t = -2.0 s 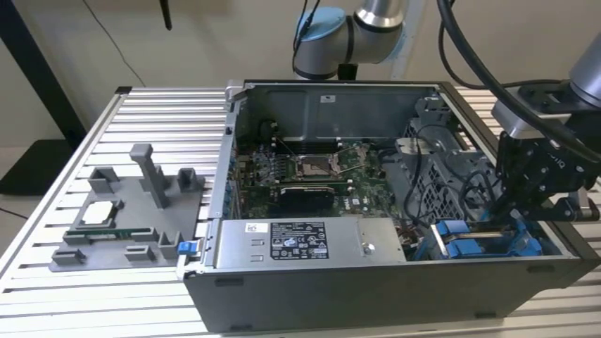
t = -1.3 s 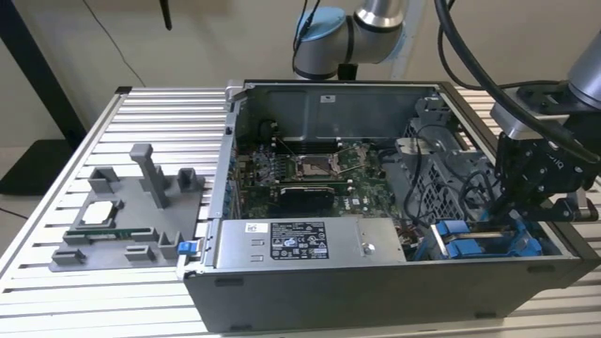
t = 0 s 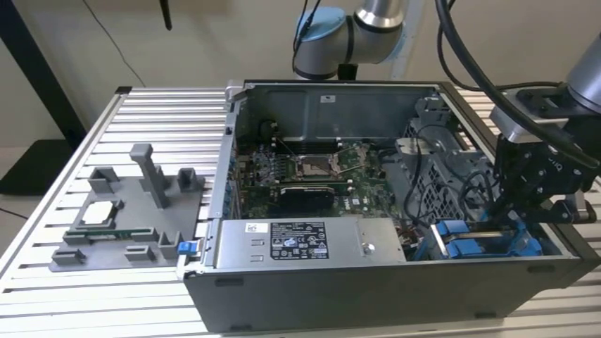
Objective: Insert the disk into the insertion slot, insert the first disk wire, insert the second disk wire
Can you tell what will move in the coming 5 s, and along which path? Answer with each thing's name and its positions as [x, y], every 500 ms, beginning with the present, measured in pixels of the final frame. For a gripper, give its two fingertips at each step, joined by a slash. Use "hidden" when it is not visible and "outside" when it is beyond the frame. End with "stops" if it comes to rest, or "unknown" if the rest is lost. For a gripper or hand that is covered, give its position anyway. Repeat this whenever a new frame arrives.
gripper: [499, 218]/[499, 218] [498, 219]/[498, 219] [486, 188]/[522, 244] [488, 184]/[526, 240] [492, 179]/[531, 235] [500, 168]/[542, 224] [503, 162]/[547, 218] [506, 159]/[549, 216] [512, 158]/[555, 215] [516, 158]/[559, 214] [516, 158]/[560, 214]

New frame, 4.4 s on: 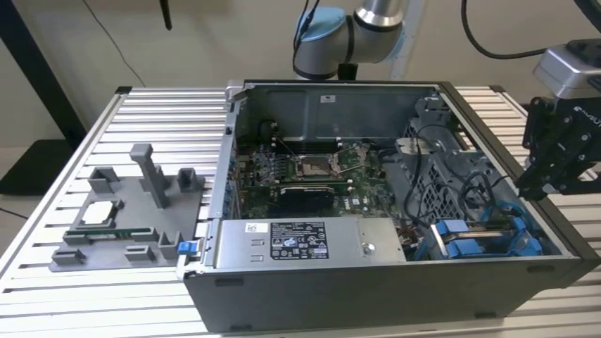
gripper: [515, 158]/[558, 215] [516, 158]/[560, 214] [516, 158]/[559, 214] [515, 158]/[557, 214] [516, 157]/[557, 213] [516, 155]/[556, 211] [516, 154]/[554, 209] [517, 155]/[556, 211] [516, 157]/[554, 212] [527, 188]/[527, 188] [527, 188]/[527, 188]

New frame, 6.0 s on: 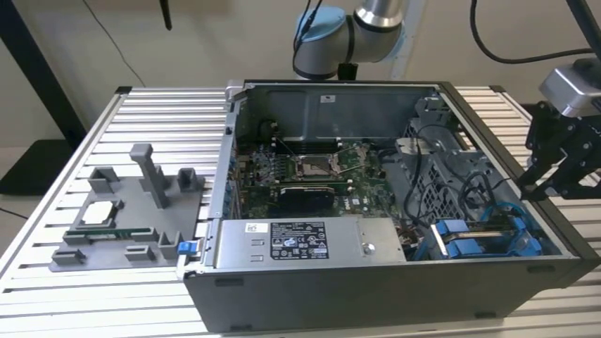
black disk wire: [494, 190] [494, 189] [494, 190] [494, 190] [494, 191] [494, 191] [494, 189] [492, 187] [488, 184] [484, 182] [481, 180]
gripper: [518, 158]/[557, 214] [517, 160]/[555, 217] [517, 163]/[553, 219] [517, 164]/[553, 220] [517, 164]/[553, 221] [519, 163]/[555, 220] [521, 158]/[558, 215] [517, 155]/[553, 213] [509, 153]/[544, 211] [503, 151]/[537, 210] [497, 149]/[532, 208]

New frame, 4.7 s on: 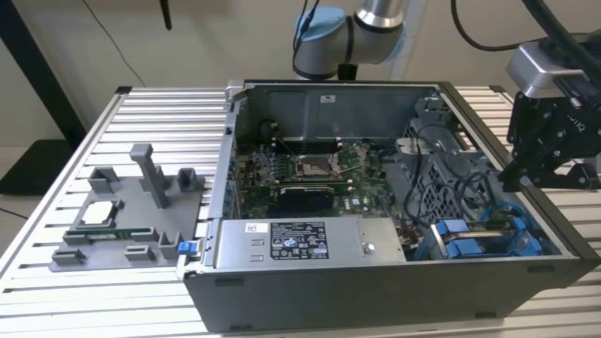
black disk wire: [483, 181] [480, 179] [476, 178] [473, 178] [471, 179] [469, 180] [476, 183] [487, 187] [492, 189] stops
gripper: [501, 150]/[535, 209] [496, 148]/[530, 207] [490, 146]/[524, 205] [482, 147]/[514, 207] [479, 148]/[512, 208] [476, 149]/[508, 210] [481, 185]/[481, 185] [483, 183]/[483, 183] [496, 182]/[496, 182] [513, 182]/[513, 182] [517, 151]/[554, 210]

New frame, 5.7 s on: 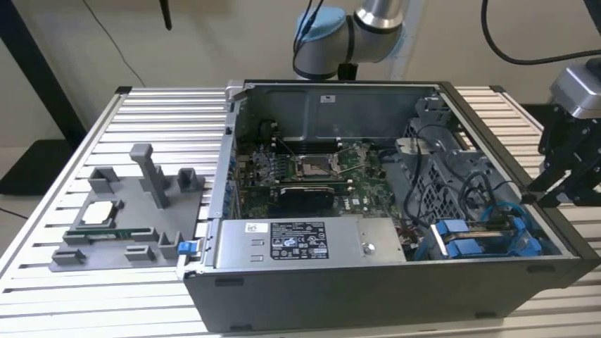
black disk wire: [494, 191] [494, 191] [494, 192] [494, 192] [494, 192] [494, 189] [493, 185] [490, 183] [487, 182] [484, 181] [479, 182]
gripper: [530, 161]/[569, 220] [529, 165]/[567, 224] [524, 166]/[560, 226] [529, 201]/[529, 201] [525, 200]/[525, 200] [526, 196]/[526, 196] [530, 187]/[530, 187] [525, 185]/[525, 185] [518, 185]/[518, 185] [516, 185]/[516, 185] [502, 184]/[502, 184]

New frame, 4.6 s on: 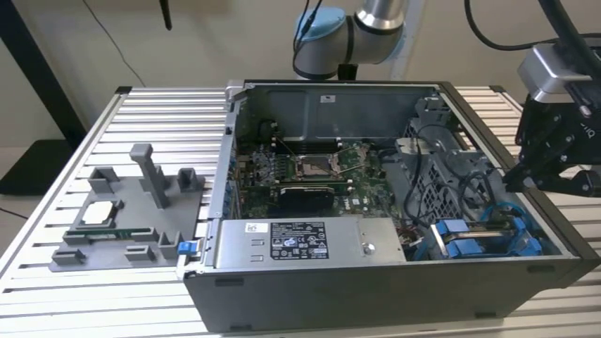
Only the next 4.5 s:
black disk wire: [484, 181] [478, 182] [473, 182] [470, 184] [468, 187] [466, 188] [465, 190] stops
gripper: [514, 185]/[514, 185] [499, 183]/[499, 183] [489, 183]/[489, 183] [490, 191]/[490, 191] [484, 196]/[484, 196] [481, 202]/[481, 202] [478, 207]/[478, 207] [480, 209]/[480, 209] [483, 213]/[483, 213] [484, 215]/[484, 215]

